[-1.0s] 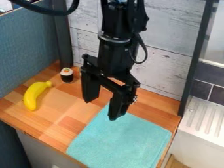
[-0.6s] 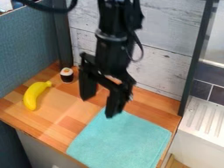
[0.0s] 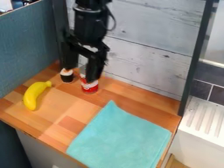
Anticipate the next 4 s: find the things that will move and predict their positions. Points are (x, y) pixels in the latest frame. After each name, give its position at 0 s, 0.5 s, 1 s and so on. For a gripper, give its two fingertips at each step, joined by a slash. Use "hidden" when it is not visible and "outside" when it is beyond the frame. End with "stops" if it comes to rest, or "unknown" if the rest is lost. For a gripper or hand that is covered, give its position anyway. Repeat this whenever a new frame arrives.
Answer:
red and white tomato can: (89, 79) (89, 79) (89, 79) (89, 79) (93, 80) (103, 84) (123, 92) (145, 102) (157, 107)
black robot gripper: (68, 69)/(89, 82) (54, 56)/(72, 69) (50, 54)/(68, 67) (54, 57)/(70, 68) (61, 63)/(76, 72) (72, 71)/(86, 80) (92, 78)/(108, 87) (113, 84)/(132, 93) (122, 88)/(142, 95)

